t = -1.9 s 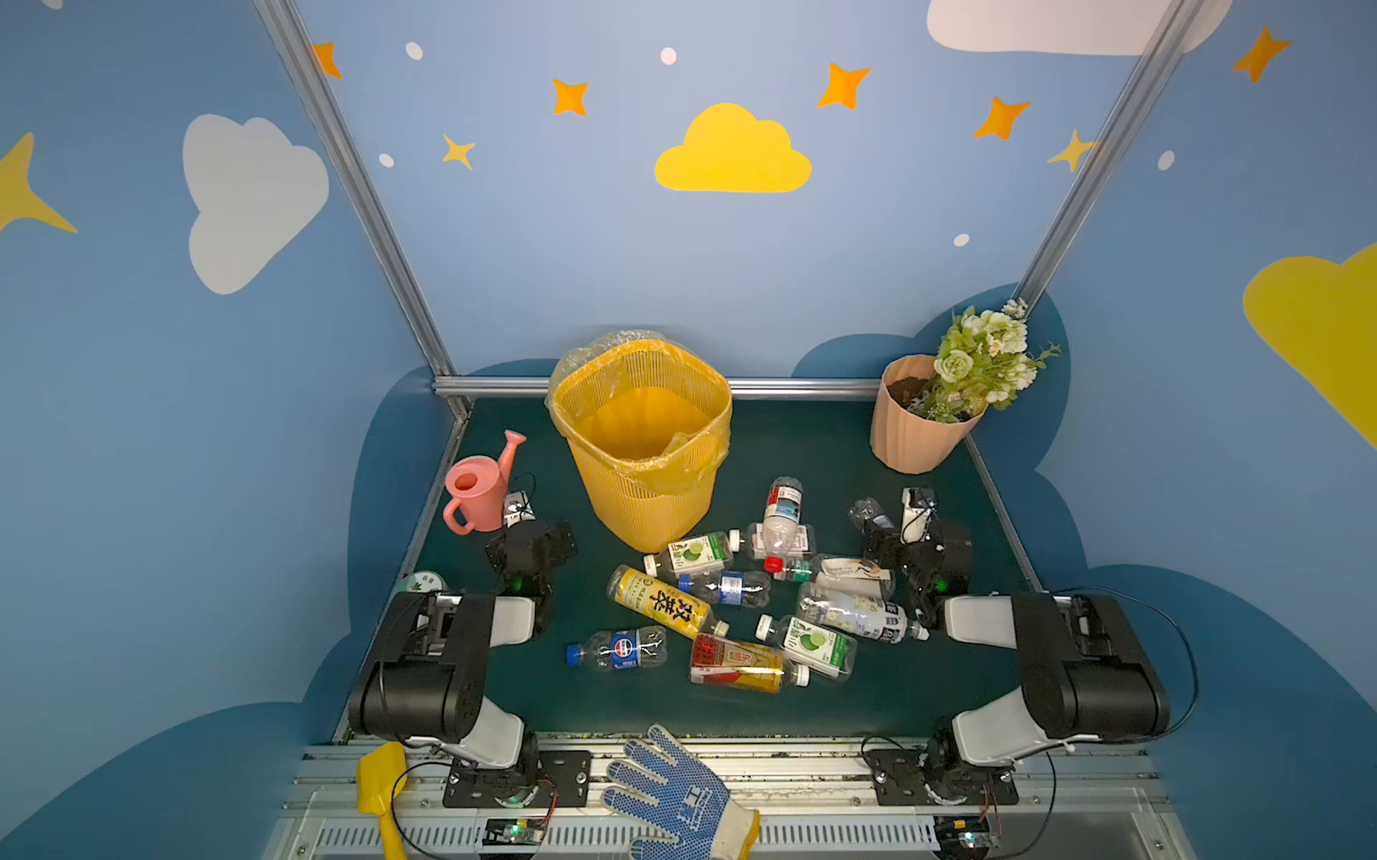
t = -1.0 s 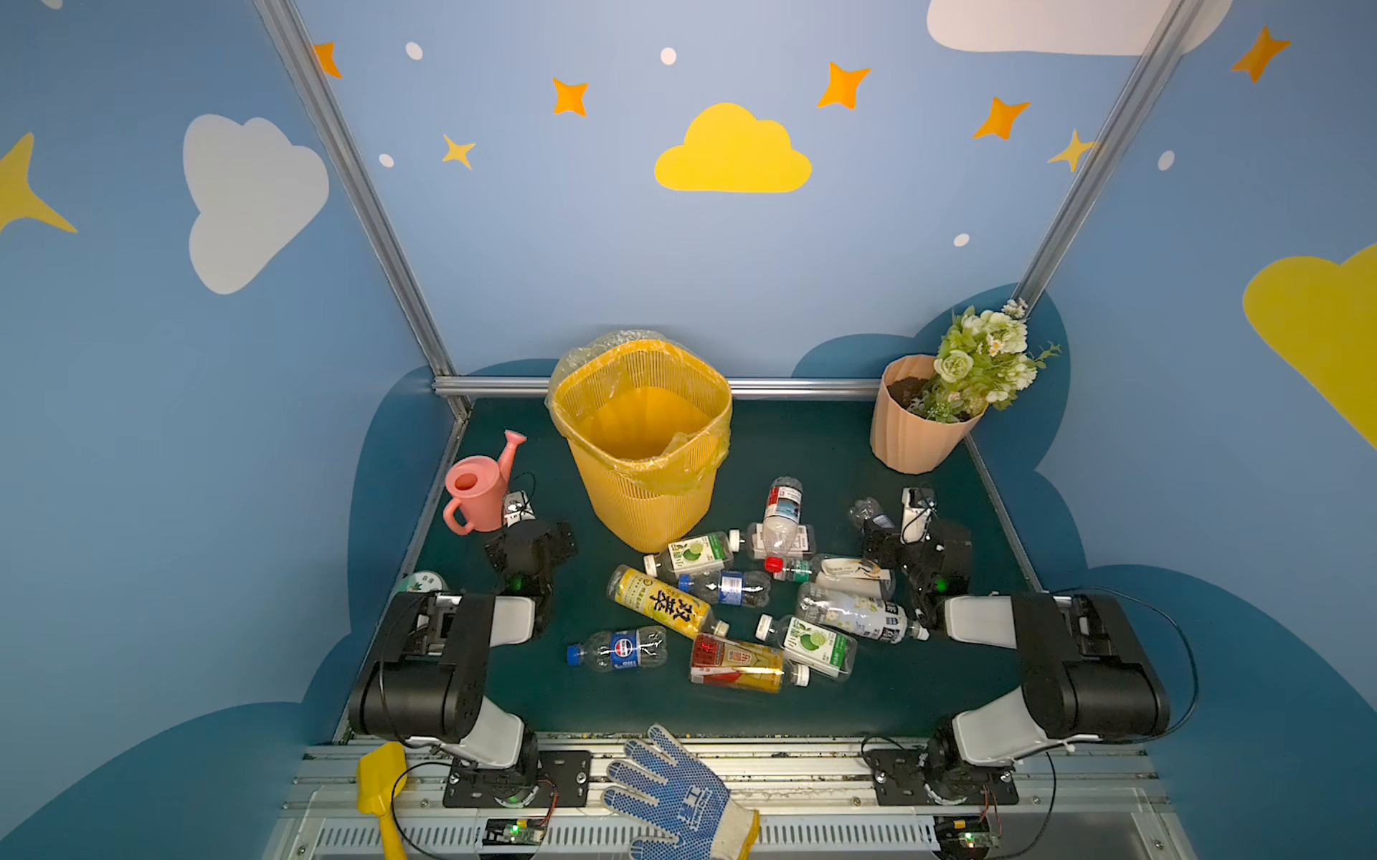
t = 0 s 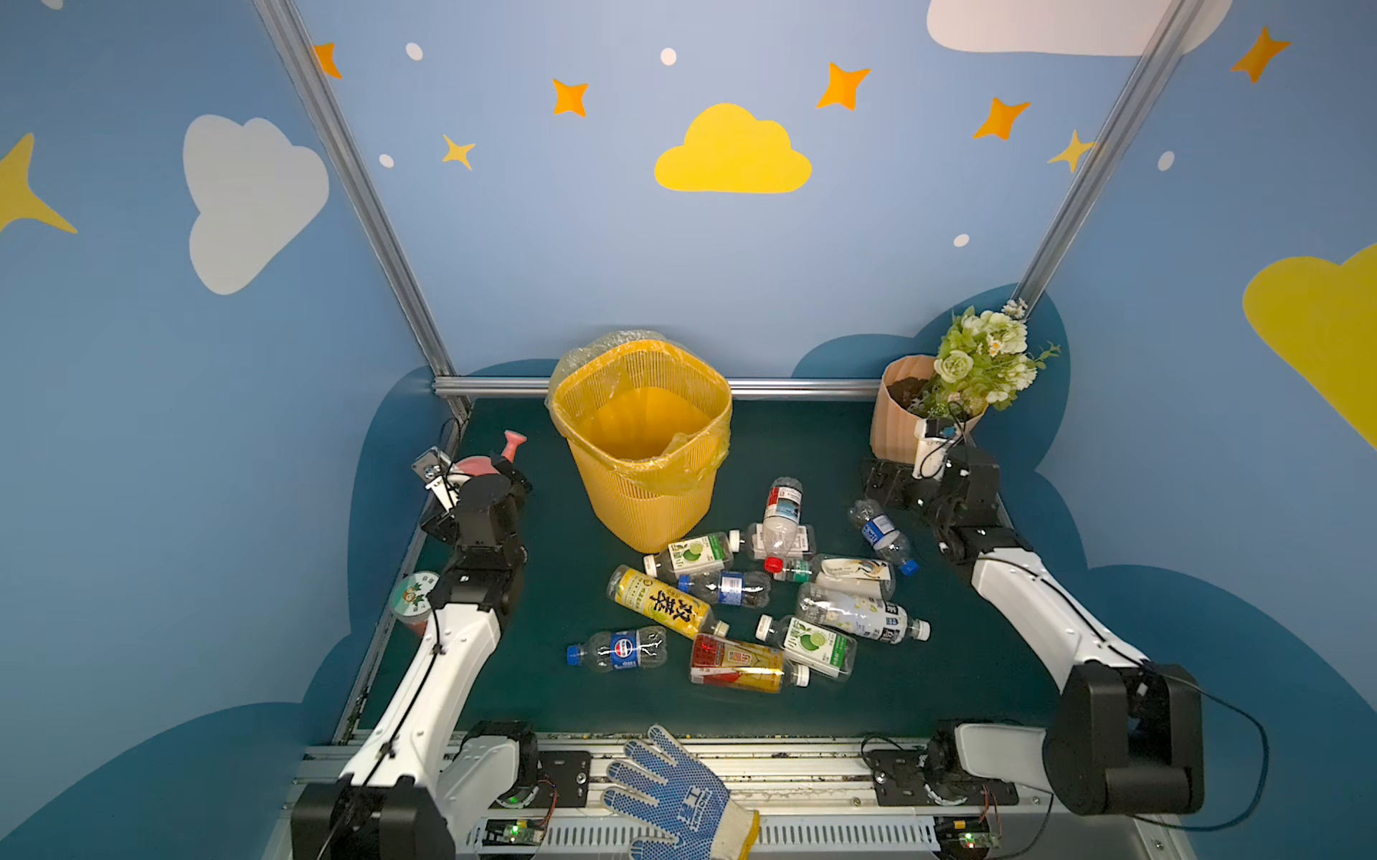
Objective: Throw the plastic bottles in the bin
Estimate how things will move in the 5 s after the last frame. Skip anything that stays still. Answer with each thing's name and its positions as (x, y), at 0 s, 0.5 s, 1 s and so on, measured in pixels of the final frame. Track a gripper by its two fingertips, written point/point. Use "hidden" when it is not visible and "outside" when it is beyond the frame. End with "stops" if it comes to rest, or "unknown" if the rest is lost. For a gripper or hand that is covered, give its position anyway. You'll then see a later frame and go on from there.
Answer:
clear bottle with red cap: (781, 522) (781, 522) (784, 517) (804, 479) (836, 388) (691, 417) hidden hidden hidden hidden hidden
left gripper: (456, 467)/(506, 456) (486, 478)/(534, 476) (486, 484)/(534, 481) (488, 482)/(535, 478) (493, 485)/(542, 480) (498, 489)/(549, 485) (547, 471)/(611, 472) (660, 535)/(692, 570) (737, 619)/(731, 672) (744, 648)/(735, 700) (743, 653)/(737, 700)
right gripper: (867, 486)/(878, 458) (786, 483)/(807, 459) (764, 503)/(797, 490) (784, 467)/(822, 454) (813, 374)/(865, 366) (714, 369)/(763, 353) (770, 355)/(830, 323) (842, 465)/(869, 432) (888, 548)/(898, 518) (901, 556)/(917, 526) (905, 557)/(927, 525)

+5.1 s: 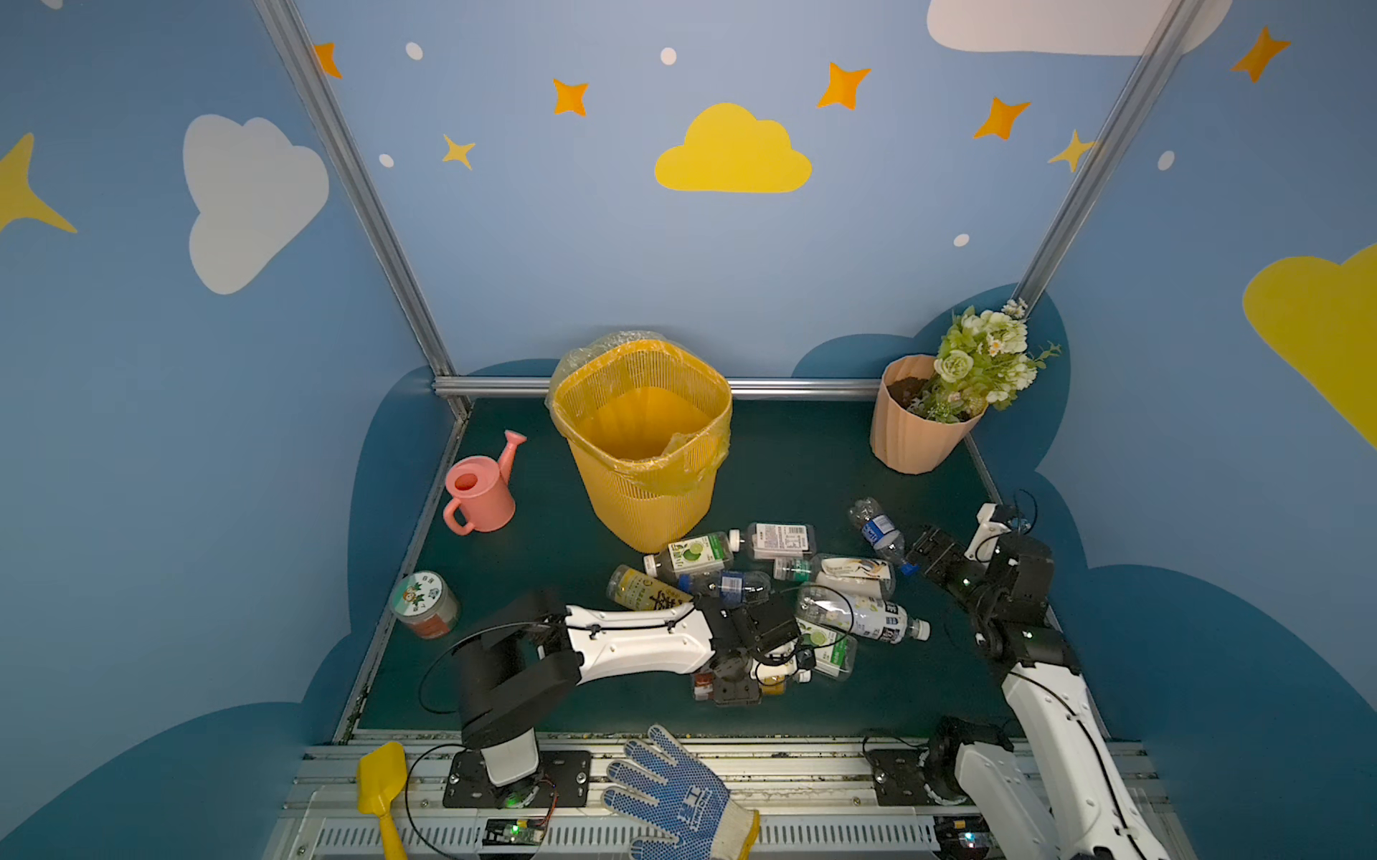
bottle with red and gold label: (749, 673) (752, 657) (751, 579) (721, 447) (650, 378) hidden hidden hidden hidden hidden hidden
left gripper: (742, 654)/(738, 699) (742, 639)/(742, 688) (732, 564)/(754, 607) (682, 438)/(729, 473) (630, 346)/(695, 353) (605, 346)/(714, 363) (563, 403)/(642, 408) (481, 449)/(537, 444) (457, 475)/(504, 471) stops
right gripper: (906, 557)/(929, 525) (906, 557)/(931, 525) (906, 555)/(932, 525) (906, 555)/(932, 525) (906, 555)/(932, 525) (901, 555)/(927, 525) (837, 564)/(854, 531) (713, 587)/(732, 547) (658, 610)/(679, 572) (649, 617)/(669, 583) (647, 617)/(667, 585)

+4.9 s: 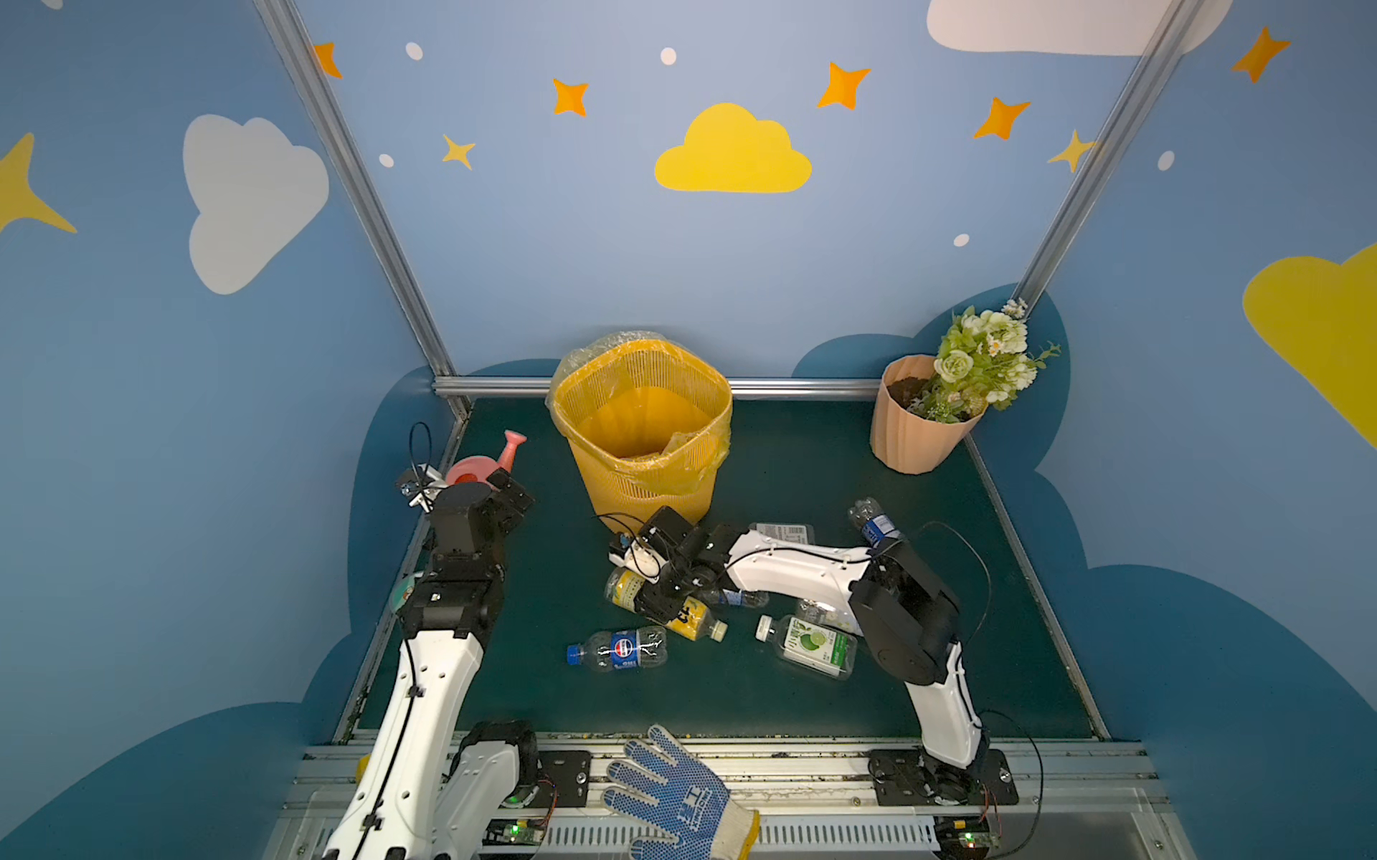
bottle with yellow label: (663, 604) (660, 601) (667, 582) (716, 515) (792, 426) (665, 436) hidden hidden hidden hidden hidden
left gripper: (458, 475)/(508, 471) (458, 475)/(508, 471) (460, 484)/(510, 479) (465, 499)/(516, 494) (473, 501)/(525, 501) (472, 501)/(523, 499) (513, 481)/(572, 483) (638, 498)/(685, 528) (767, 574)/(778, 624) (819, 629)/(810, 681) (817, 634)/(806, 686)
right gripper: (648, 617)/(667, 585) (646, 616)/(666, 583) (652, 598)/(674, 564) (695, 531)/(734, 496) (763, 429)/(833, 412) (670, 383)/(725, 355) (770, 421)/(826, 401) (874, 508)/(908, 482) (914, 559)/(939, 528) (922, 565)/(950, 536) (925, 565)/(953, 537)

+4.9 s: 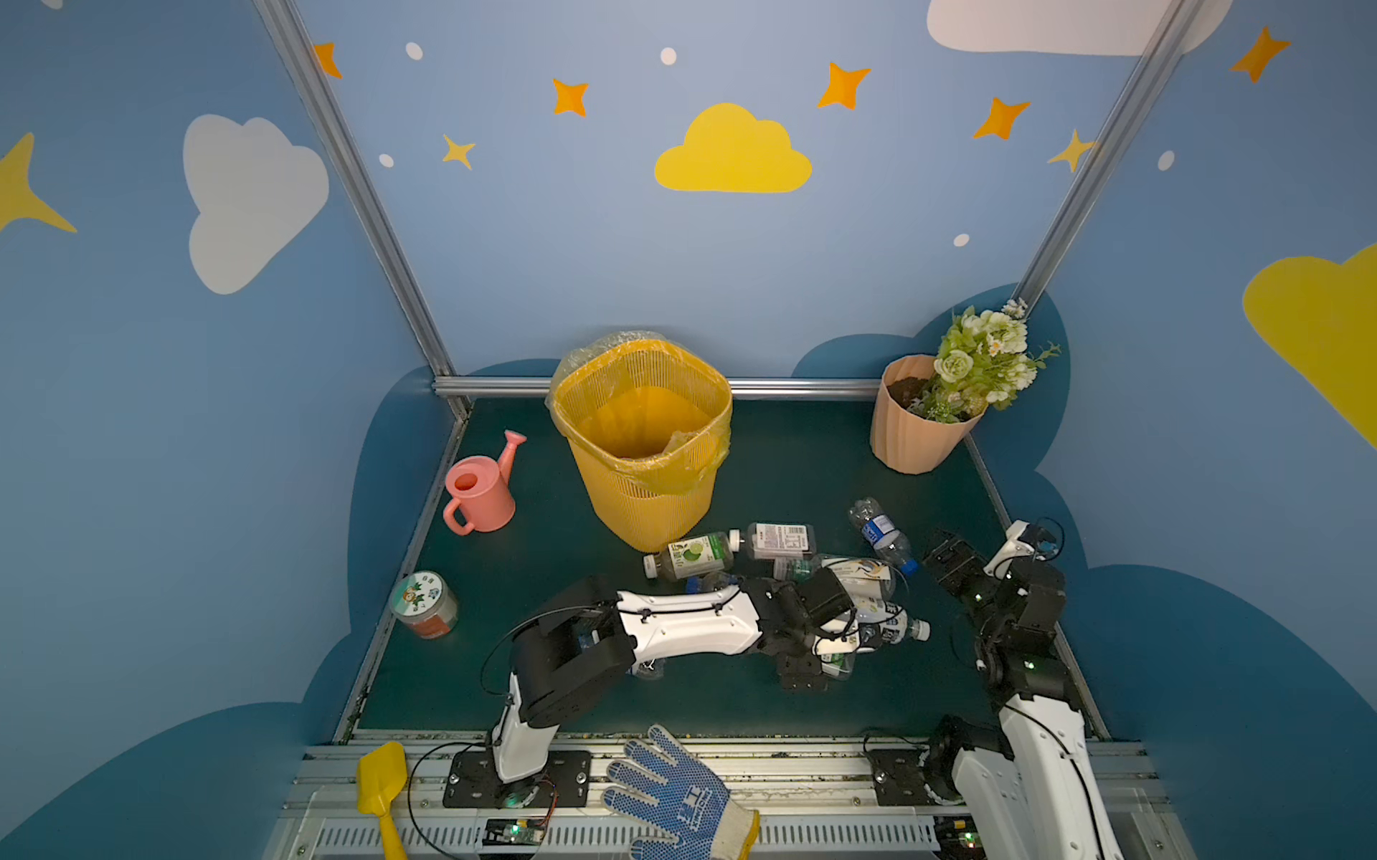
square bottle with lime label: (811, 645) (808, 652) (807, 657) (806, 660) (803, 666) (814, 644) (791, 503) (697, 443) hidden (663, 439) (663, 439)
left gripper: (818, 634)/(807, 686) (816, 636)/(804, 686) (815, 637)/(803, 687) (813, 641)/(800, 689) (807, 645)/(798, 688) (804, 623)/(802, 662) (759, 488)/(793, 530) (673, 384)/(732, 401) (641, 358)/(728, 375) (618, 402)/(701, 413) (602, 435)/(676, 443)
right gripper: (925, 565)/(953, 537) (925, 565)/(953, 537) (925, 565)/(953, 537) (925, 565)/(953, 537) (925, 565)/(953, 537) (923, 568)/(951, 542) (920, 568)/(948, 540) (917, 570)/(947, 543) (917, 572)/(947, 545) (893, 567)/(909, 537) (866, 564)/(875, 530)

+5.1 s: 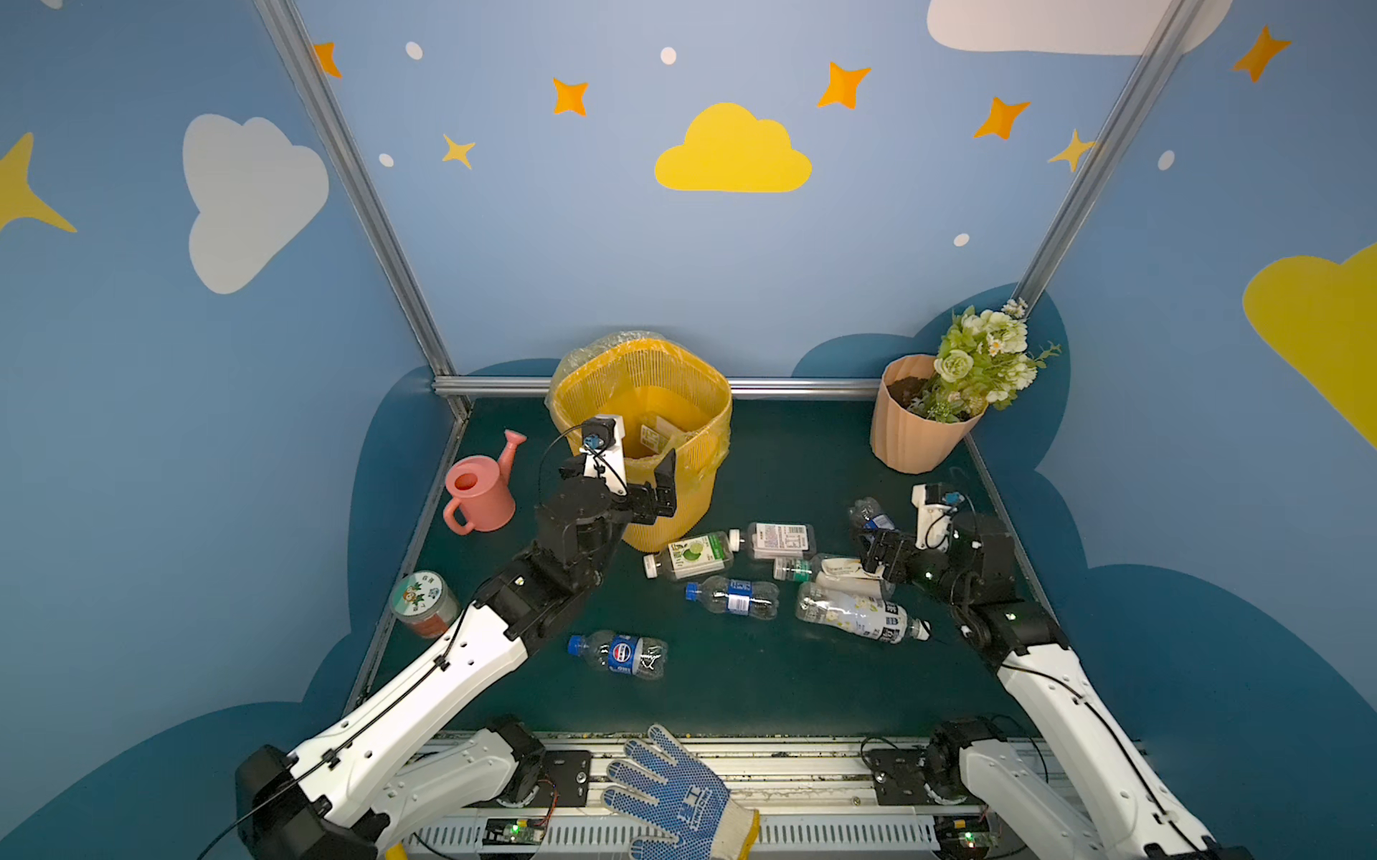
clear bottle with white cap and label: (858, 615) (858, 615) (860, 616) (863, 625) (858, 636) (843, 595) (863, 456) (736, 322) hidden hidden hidden
left gripper: (600, 439)/(673, 447) (600, 440)/(675, 449) (596, 442)/(673, 451) (593, 443)/(670, 451) (589, 443)/(667, 451) (587, 445)/(665, 454) (570, 454)/(645, 458) (551, 458)/(626, 458) (600, 459)/(675, 467) (671, 477)/(726, 510) (756, 513)/(784, 560)
right gripper: (863, 563)/(871, 529) (837, 602)/(854, 564) (825, 626)/(846, 589) (821, 637)/(843, 601) (820, 638)/(841, 606) (820, 602)/(848, 572) (835, 447)/(891, 436) (723, 308)/(777, 307) (841, 334)/(900, 303) (878, 449)/(907, 407) (908, 551)/(928, 516)

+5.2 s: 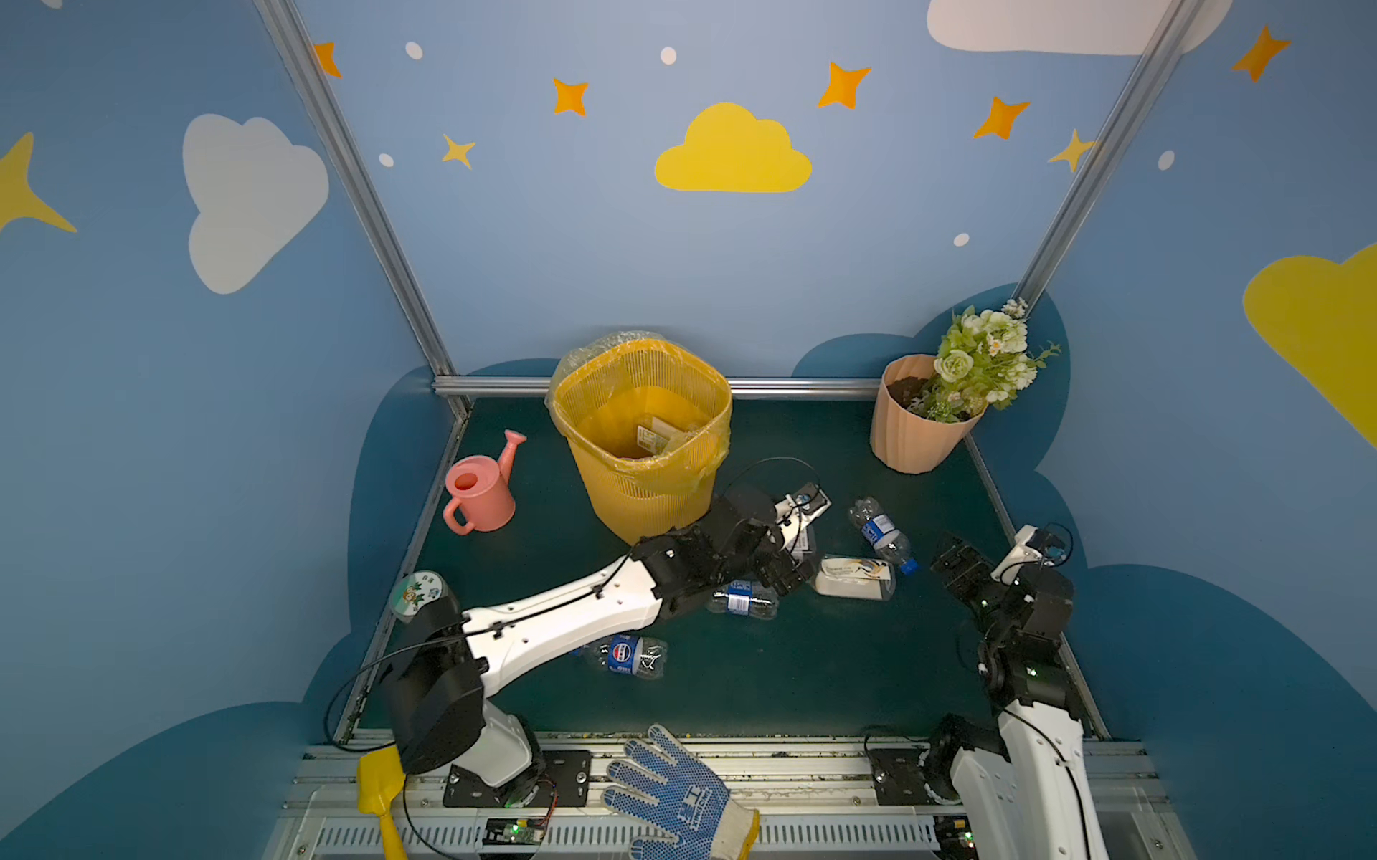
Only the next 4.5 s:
clear bottle with green neck: (839, 576) (839, 576) (839, 576) (843, 580) (856, 589) (865, 544) (818, 461) (723, 402) hidden (656, 432)
left gripper: (790, 529)/(809, 576) (838, 552)/(848, 597) (863, 565)/(865, 611) (854, 565)/(856, 608) (856, 568)/(861, 606) (853, 529)/(869, 566) (788, 455)/(823, 492) (673, 390)/(735, 418) (615, 351)/(712, 364) (598, 387)/(695, 400)
right gripper: (932, 572)/(960, 542) (944, 583)/(975, 559) (953, 583)/(988, 563) (951, 576)/(985, 555) (951, 572)/(985, 553) (957, 566)/(991, 547) (960, 556)/(997, 540) (955, 544)/(993, 532) (950, 535)/(985, 524) (927, 531)/(953, 505)

